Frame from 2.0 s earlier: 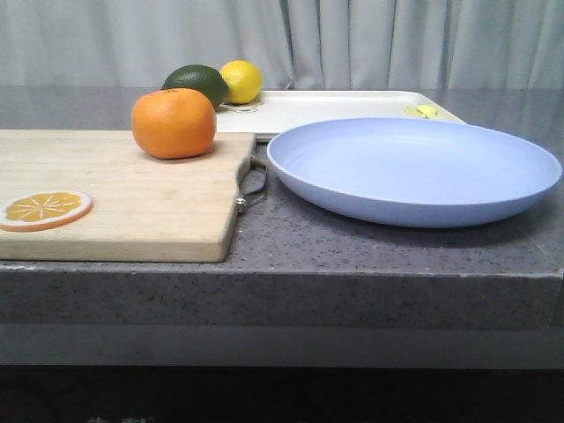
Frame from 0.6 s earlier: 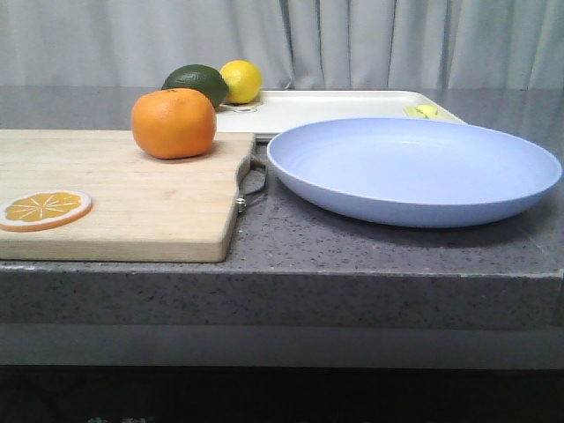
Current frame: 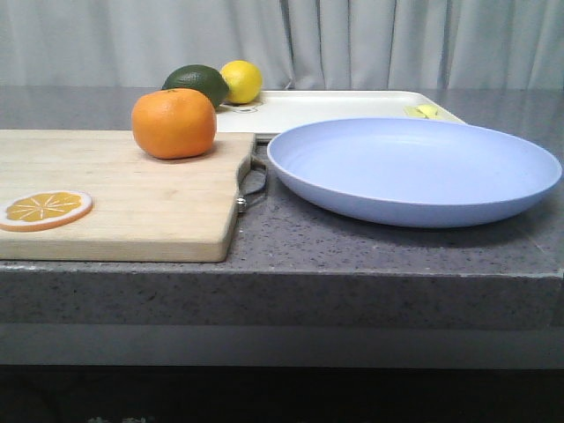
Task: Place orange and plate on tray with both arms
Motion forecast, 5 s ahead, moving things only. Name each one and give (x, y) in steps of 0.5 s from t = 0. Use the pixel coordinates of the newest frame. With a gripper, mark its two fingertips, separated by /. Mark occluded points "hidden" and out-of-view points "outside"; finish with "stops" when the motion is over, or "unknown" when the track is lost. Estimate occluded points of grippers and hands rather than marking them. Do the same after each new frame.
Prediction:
whole orange: (174, 123) (174, 123) (174, 123) (174, 123) (174, 123) (174, 122) (175, 119) (203, 93) (338, 83) (396, 131) (402, 145)
robot's left gripper: outside outside outside outside (41, 12)/(107, 14) (152, 68)/(206, 75) (169, 126)/(218, 138) (196, 99)/(243, 109) (329, 70)/(384, 80) (388, 131)/(447, 148) (385, 108)/(453, 125)

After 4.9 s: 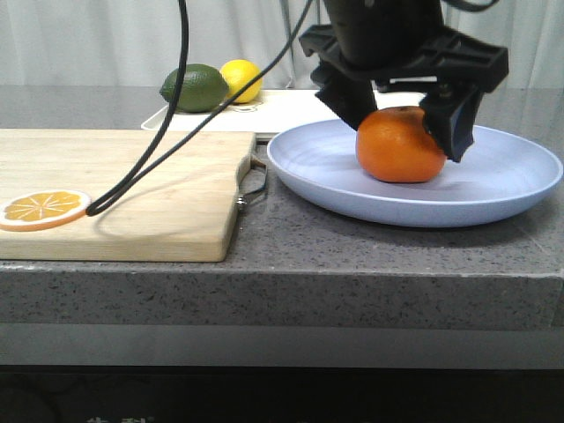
whole orange: (402, 145) (402, 145) (402, 145) (402, 145) (402, 144) (397, 142) (386, 140) (390, 149) (381, 130) (353, 109) (324, 94)
light blue plate: (414, 171) (414, 171) (414, 171) (414, 171) (414, 171) (408, 168) (398, 168) (399, 172) (390, 150) (359, 125) (328, 107)
robot's left gripper: (391, 124)/(457, 142) outside outside outside outside outside outside outside outside stops
robot's right gripper: outside outside outside outside (544, 124)/outside (539, 146)/(562, 163) (546, 148)/(553, 153) (548, 150)/(553, 154) (537, 116)/(543, 120) (463, 62)/(467, 67) (423, 90)/(426, 94)

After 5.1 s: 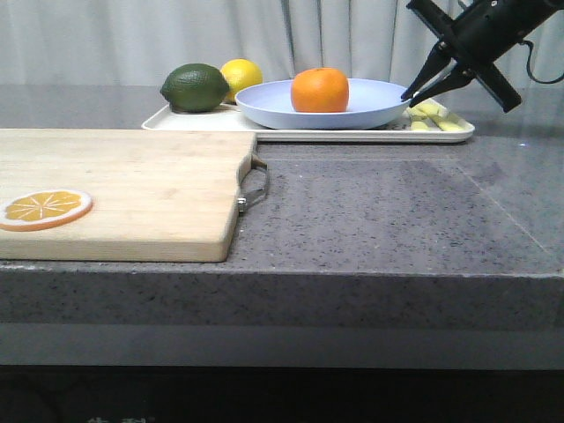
robot's right gripper: (422, 94)/(425, 97) (414, 83)/(427, 98) (466, 6)/(488, 20) outside outside outside outside outside stops

